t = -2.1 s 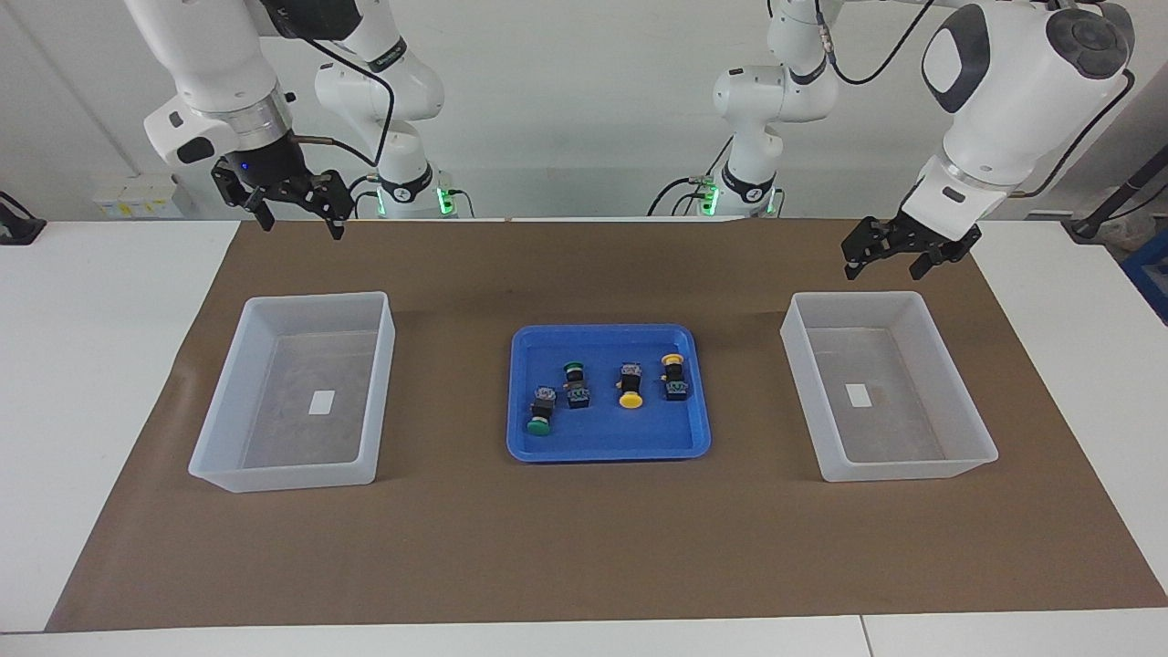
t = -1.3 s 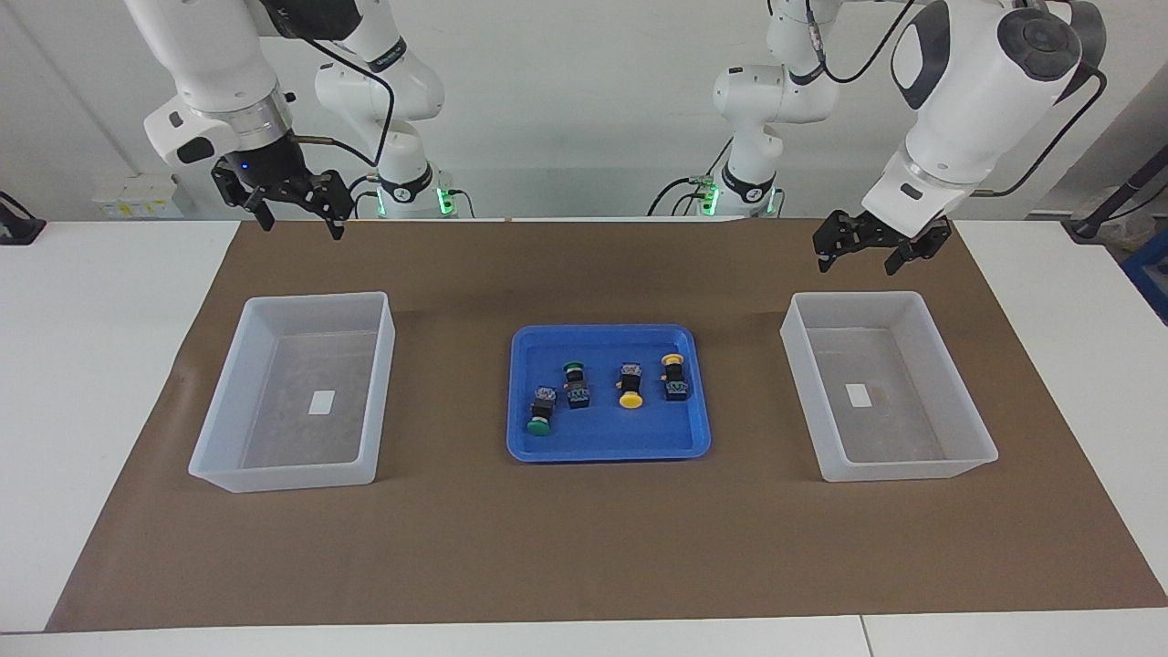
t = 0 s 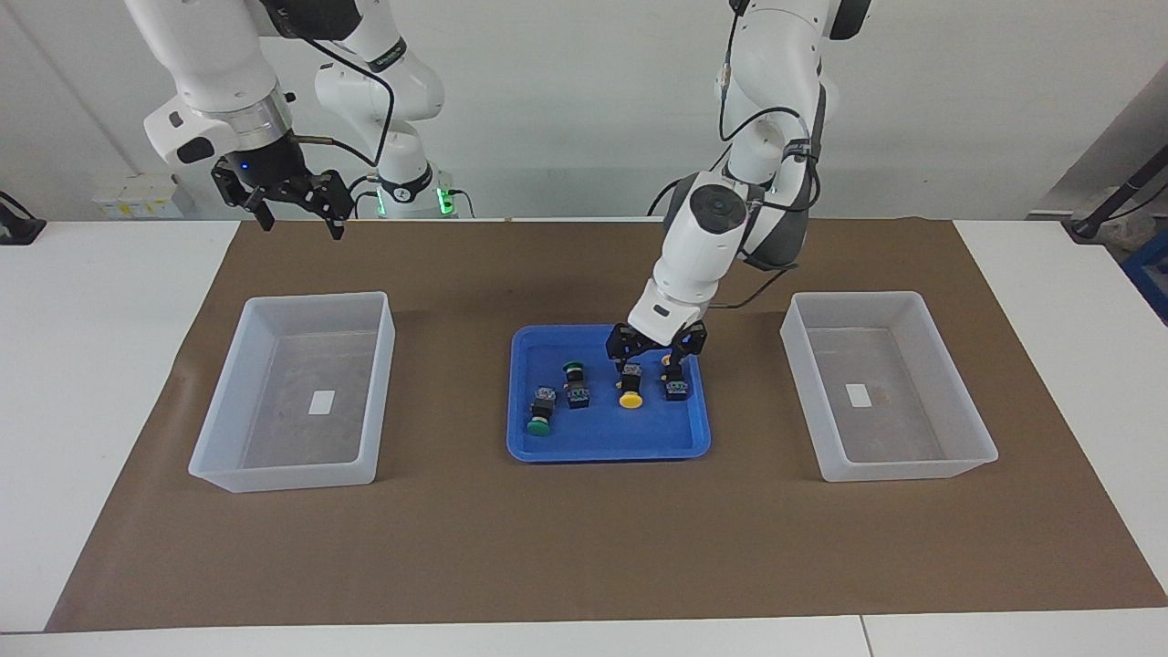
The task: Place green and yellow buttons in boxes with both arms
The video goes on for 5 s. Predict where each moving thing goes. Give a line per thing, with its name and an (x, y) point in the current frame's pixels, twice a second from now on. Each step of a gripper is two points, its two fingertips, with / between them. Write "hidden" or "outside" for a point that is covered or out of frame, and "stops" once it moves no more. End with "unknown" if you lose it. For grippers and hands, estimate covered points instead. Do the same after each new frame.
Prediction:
yellow push button: (630, 387) (630, 387) (630, 387) (630, 387) (671, 390) (790, 380) (875, 380) (844, 384) stops
robot's left gripper: (622, 368)/(671, 365) (605, 386)/(652, 384) (614, 389)/(646, 388) (620, 390)/(640, 389) (646, 394)/(667, 392) (791, 380)/(814, 378) (863, 380)/(884, 380) (827, 388)/(847, 388) (826, 383)/(872, 384) (806, 358)/(860, 359) (654, 360)/(702, 353)

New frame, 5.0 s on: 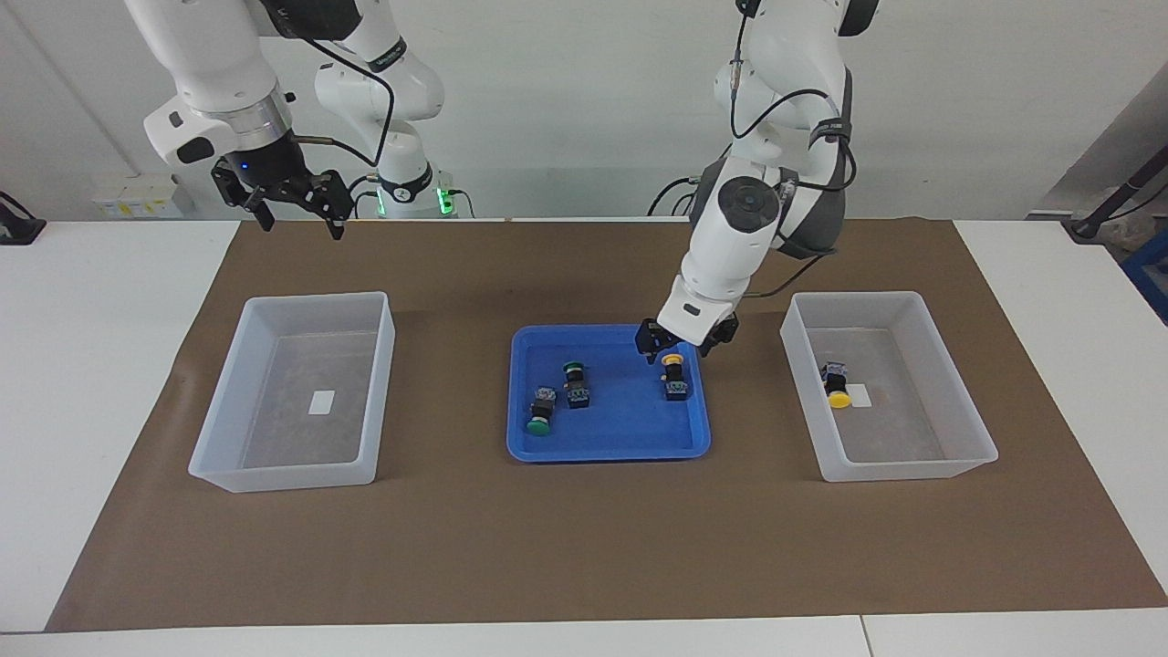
yellow push button: (673, 376) (673, 376) (673, 376) (668, 377) (665, 380) (697, 384) (789, 384) (892, 383) (889, 383) stops
robot's left gripper: (653, 360)/(701, 353) (638, 368)/(681, 363) (639, 377)/(680, 372) (640, 378)/(669, 375) (644, 378)/(664, 376) (670, 383)/(690, 380) (789, 375)/(811, 372) (894, 371)/(917, 372) (871, 378)/(892, 380) (861, 375)/(899, 379) (891, 350)/(947, 358)
robot's right gripper: (271, 226)/(336, 234) (271, 226)/(336, 234) (271, 226)/(336, 234) (271, 226)/(336, 234) (271, 226)/(336, 234) (271, 226)/(336, 234) (295, 240)/(361, 244) (384, 298)/(447, 297) (502, 347)/(561, 347) (553, 373)/(606, 374) (559, 383)/(610, 384)

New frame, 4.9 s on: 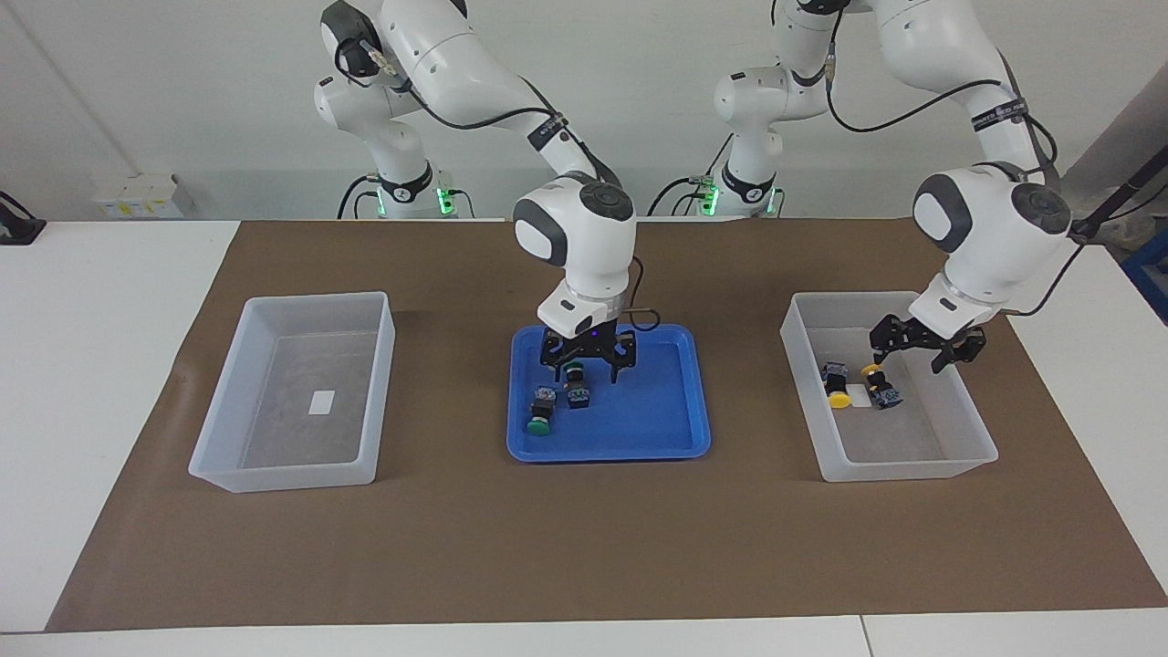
green push button: (577, 385) (577, 385) (577, 385) (579, 378) (539, 364) (422, 351) (315, 352) (288, 374) (282, 403) (292, 412) (294, 411)
robot's left gripper: (880, 362)/(934, 369) (898, 308)/(960, 315) (881, 247)/(948, 252) (873, 239)/(939, 242) stops
robot's right gripper: (559, 380)/(610, 381) (555, 389)/(606, 389) (564, 390)/(596, 390) (572, 389)/(593, 389) (532, 367)/(556, 369) (421, 349)/(447, 352) (300, 353)/(326, 354) (270, 381)/(294, 381) (269, 408)/(292, 407) (270, 420)/(307, 418) (252, 405)/(312, 403)

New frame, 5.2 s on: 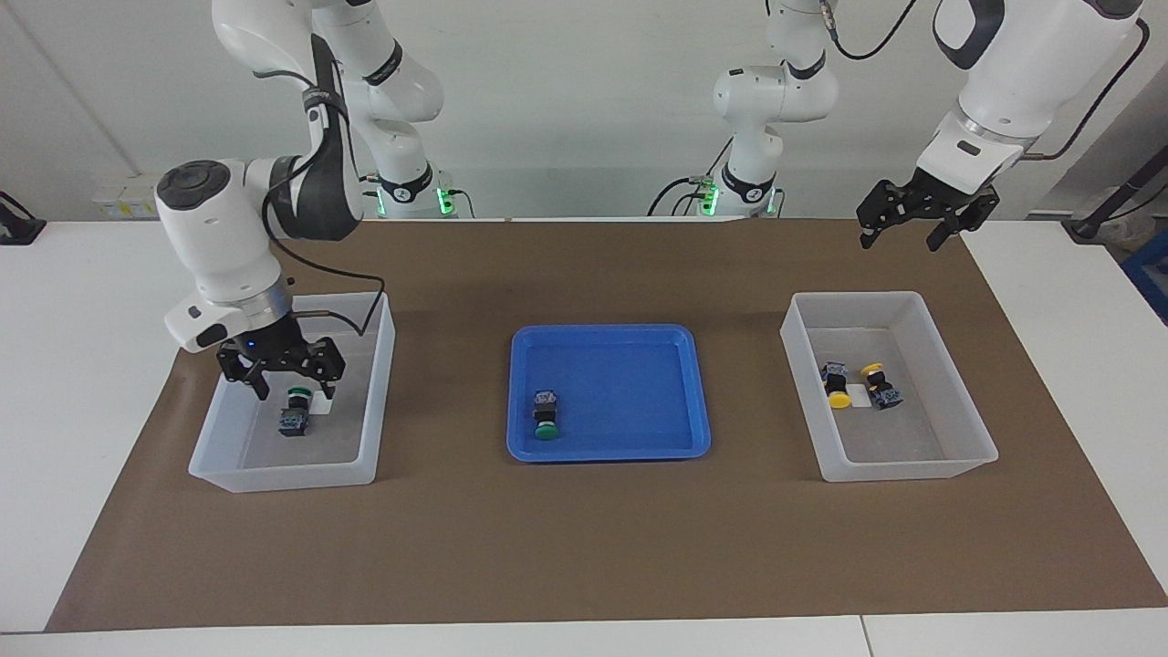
green push button: (546, 414) (546, 414) (546, 414) (546, 414) (549, 414) (544, 408) (473, 391) (352, 378) (311, 380) (316, 397) (326, 409)
robot's right gripper: (271, 395)/(333, 394) (423, 389)/(483, 389) (508, 423)/(565, 422) (524, 421)/(577, 422) (530, 421)/(575, 420) (541, 420)/(563, 420) (461, 392)/(486, 393) (334, 381)/(360, 381) (302, 382)/(326, 381) (305, 405)/(329, 404) (314, 414)/(341, 413)

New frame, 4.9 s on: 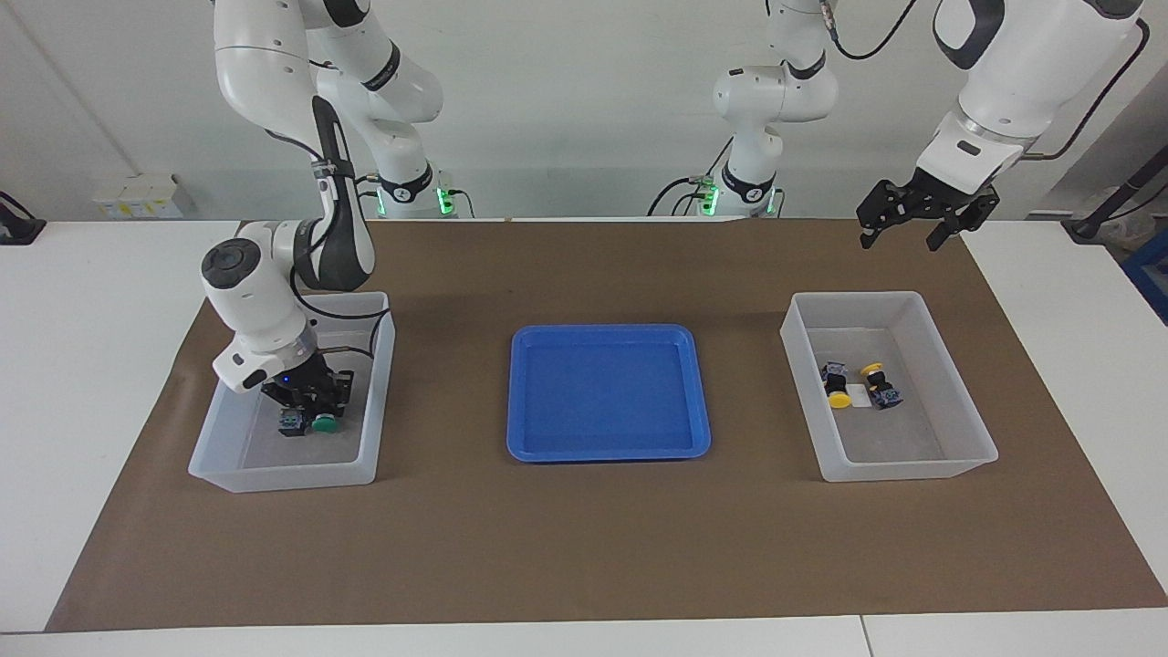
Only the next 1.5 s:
robot's right gripper: (315, 414)/(338, 413) (289, 413)/(343, 411) (257, 355)/(319, 356) (237, 289)/(307, 293)

